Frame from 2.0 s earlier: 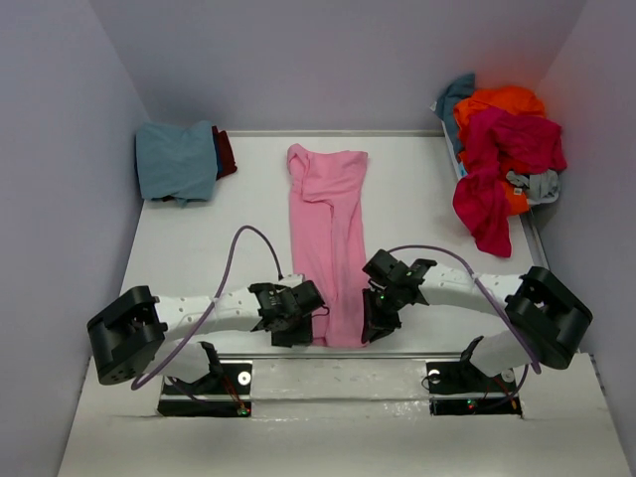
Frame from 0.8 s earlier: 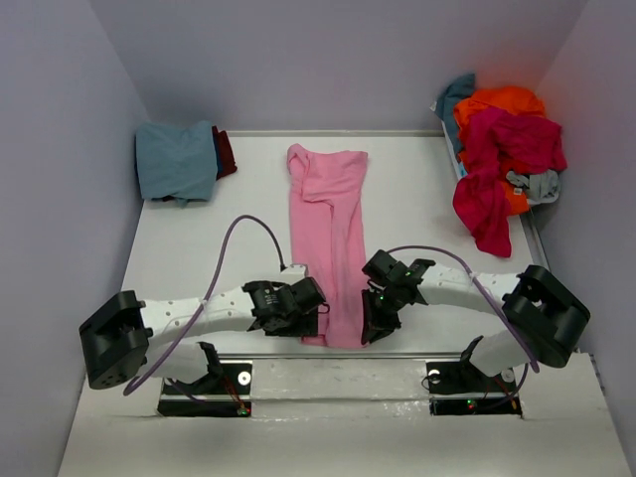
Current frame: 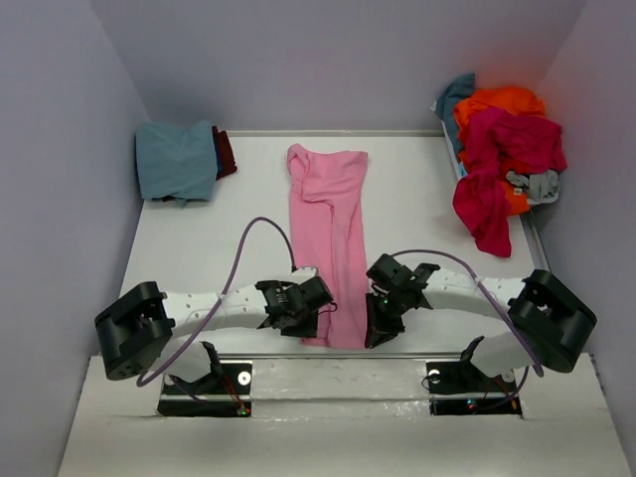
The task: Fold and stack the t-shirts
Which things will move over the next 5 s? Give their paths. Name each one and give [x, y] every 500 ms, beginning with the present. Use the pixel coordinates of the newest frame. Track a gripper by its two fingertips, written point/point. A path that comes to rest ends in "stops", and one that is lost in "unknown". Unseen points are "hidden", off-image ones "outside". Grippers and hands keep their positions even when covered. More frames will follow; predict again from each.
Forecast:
pink t-shirt: [328, 243] [328, 243] [325, 251] [323, 250] [323, 236] [322, 233] [321, 228] [321, 226] [320, 219] [320, 213] [319, 207]
robot's left gripper: [301, 332]/[313, 333] [305, 334]/[305, 334] [307, 354]/[307, 354] [311, 328]/[311, 328] [292, 285]/[292, 285] [303, 266]/[303, 266] [297, 240]/[297, 240] [295, 235]/[295, 235] [292, 227]/[292, 227] [288, 210]/[302, 209] [274, 215]/[304, 212]
robot's right gripper: [365, 347]/[367, 347] [365, 345]/[367, 345] [363, 345]/[365, 345] [355, 317]/[357, 317] [354, 285]/[357, 285] [347, 254]/[349, 254] [352, 226]/[354, 226] [345, 224]/[347, 224] [347, 212]/[349, 212] [345, 204]/[349, 204] [341, 199]/[362, 201]

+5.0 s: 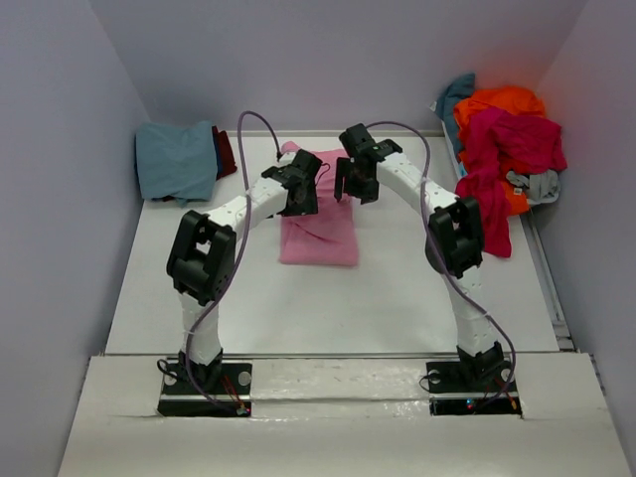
pink t-shirt: [319, 207] [319, 207] [319, 207] [319, 207] [318, 209] [315, 225] [316, 253] stops
robot's left gripper: [274, 215]/[304, 212] [269, 232]/[301, 229] [272, 259]/[303, 257] [277, 250]/[308, 248] [281, 255]/[308, 253] [286, 276]/[309, 276] [284, 305]/[311, 306] [286, 272]/[317, 270] [287, 266]/[318, 263] [287, 245]/[317, 238] [292, 231]/[323, 224]
robot's right gripper: [341, 199]/[362, 201] [346, 211]/[366, 213] [336, 232]/[355, 233] [332, 264]/[350, 265] [332, 269]/[350, 270] [337, 279]/[354, 280] [333, 270]/[351, 269] [329, 275]/[346, 274] [321, 274]/[335, 273] [305, 255]/[319, 254] [304, 260]/[318, 258]

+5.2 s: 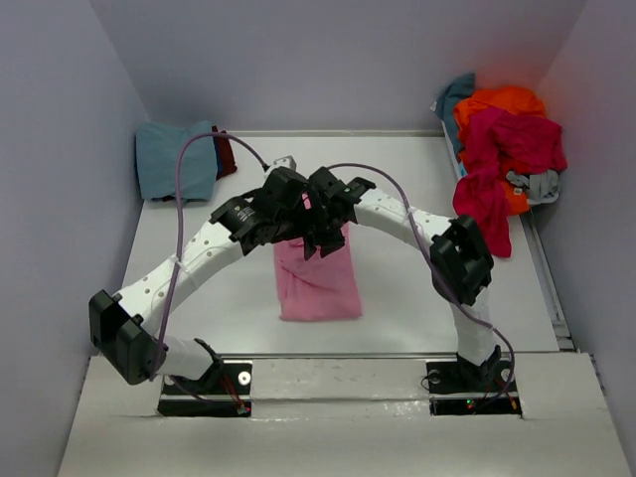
robot's left gripper: [294, 230]/[325, 222] [267, 231]/[299, 221] [260, 231]/[292, 221] [259, 230]/[291, 220] [260, 263]/[290, 253] [259, 283]/[289, 272] [257, 302]/[286, 294] [267, 303]/[297, 299] [272, 304]/[302, 304] [272, 306]/[302, 307] [268, 311]/[298, 312]
robot's right gripper: [305, 259]/[319, 257] [296, 283]/[310, 280] [293, 296]/[306, 292] [300, 298]/[314, 294] [305, 289]/[319, 285] [299, 275]/[313, 271] [312, 268]/[327, 265] [318, 261]/[333, 259] [318, 267]/[332, 264] [324, 259]/[338, 257] [349, 235]/[363, 236]

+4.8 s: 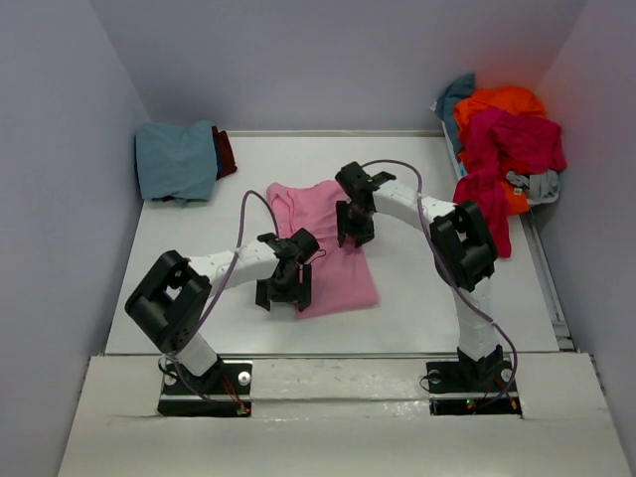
robot's left gripper: [270, 308]/[300, 309] [268, 313]/[298, 313] [278, 294]/[308, 294] [280, 310]/[310, 310] [289, 311]/[318, 311] [294, 315]/[317, 315] [301, 318]/[306, 318] [298, 314]/[298, 314] [301, 304]/[301, 304] [308, 296]/[308, 296] [295, 263]/[295, 263]
robot's right gripper: [343, 244]/[357, 244] [348, 232]/[363, 233] [361, 251]/[378, 252] [368, 298]/[384, 301] [361, 297]/[376, 300] [357, 298]/[370, 302] [357, 299]/[370, 302] [363, 297]/[363, 297] [368, 296]/[368, 296] [366, 298]/[366, 298] [358, 270]/[358, 270]

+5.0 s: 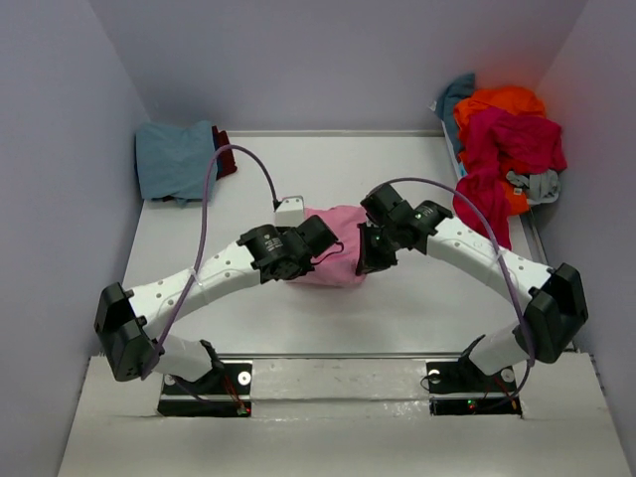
pink t-shirt: [326, 246] [321, 236] [322, 221] [325, 203] [328, 191] [329, 187] [329, 187] [329, 188] [328, 192] [326, 215] [328, 249]
robot's left gripper: [295, 263]/[295, 263] [286, 223]/[286, 223] [296, 197]/[296, 197] [298, 171]/[298, 171] [288, 177]/[315, 174] [277, 192]/[306, 189] [277, 192]/[306, 189] [286, 199]/[313, 197] [298, 202]/[308, 201] [299, 223]/[304, 223] [300, 268]/[309, 269]
robot's right gripper: [358, 270]/[358, 270] [352, 231]/[352, 231] [360, 212]/[360, 212] [358, 189]/[358, 189] [354, 184]/[376, 189] [361, 200]/[383, 205] [359, 205]/[381, 211] [352, 200]/[371, 205] [351, 211]/[355, 212] [348, 234]/[351, 234] [350, 278]/[361, 279]

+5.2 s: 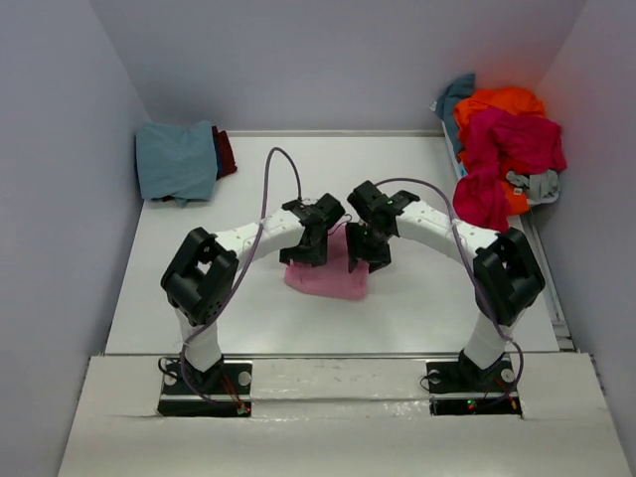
pink t-shirt: [329, 262] [330, 260] [332, 256] [332, 252] [332, 251] [332, 251] [330, 249] [333, 248] [338, 248] [341, 248] [344, 249]
robot's left gripper: [289, 263]/[313, 264] [292, 237]/[319, 238] [293, 231]/[317, 233] [292, 226]/[318, 227] [280, 227]/[311, 227] [281, 245]/[311, 245] [286, 247]/[315, 246] [300, 246]/[327, 243] [308, 245]/[333, 241] [312, 246]/[336, 241] [327, 251]/[345, 244]
robot's right gripper: [350, 270]/[368, 271] [347, 252]/[365, 253] [346, 238]/[362, 240] [346, 236]/[362, 238] [352, 227]/[371, 230] [354, 268]/[374, 274] [344, 264]/[364, 271] [347, 257]/[367, 264] [340, 221]/[359, 227] [348, 265]/[361, 268] [349, 265]/[360, 269]

